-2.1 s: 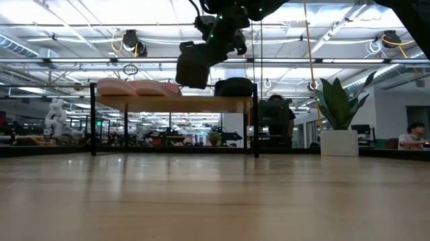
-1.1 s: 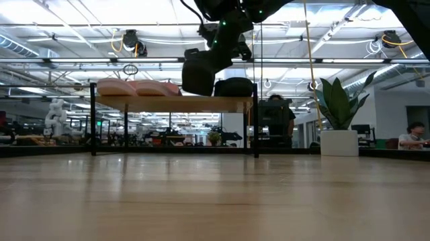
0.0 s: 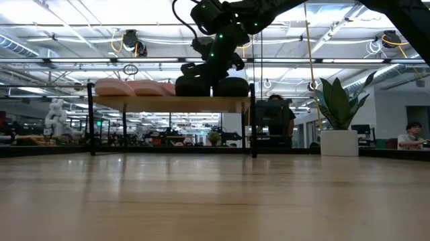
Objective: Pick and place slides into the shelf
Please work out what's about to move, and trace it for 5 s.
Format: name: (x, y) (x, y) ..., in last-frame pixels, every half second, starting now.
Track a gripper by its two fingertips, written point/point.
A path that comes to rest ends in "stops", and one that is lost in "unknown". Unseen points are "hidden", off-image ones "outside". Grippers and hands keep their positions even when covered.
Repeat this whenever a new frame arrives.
robot's right gripper: (203, 88)/(205, 87) (200, 89)/(206, 87) (198, 89)/(207, 87) (197, 90)/(208, 87) (198, 80)/(210, 77) (196, 79)/(207, 76) (192, 42)/(204, 42) outside outside outside (307, 14)/(308, 28)

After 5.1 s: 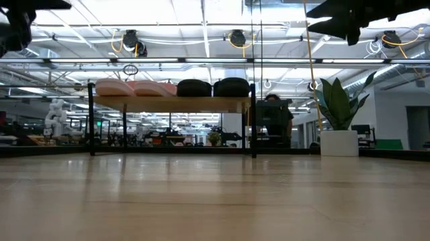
robot's left gripper: (69, 4)/outside (77, 16)/(76, 9) (88, 40)/(89, 34) (98, 52)/(97, 46) (109, 80)/(110, 76) (98, 75)/(100, 71) (97, 87)/(99, 84) (91, 98)/(93, 95) (89, 92)/(90, 90) stops
robot's right gripper: (306, 16)/(307, 29) (301, 25)/(301, 37) (300, 29)/(300, 41) (302, 40)/(299, 53) (297, 68)/(298, 79) (312, 61)/(313, 71) (318, 73)/(318, 84) stops

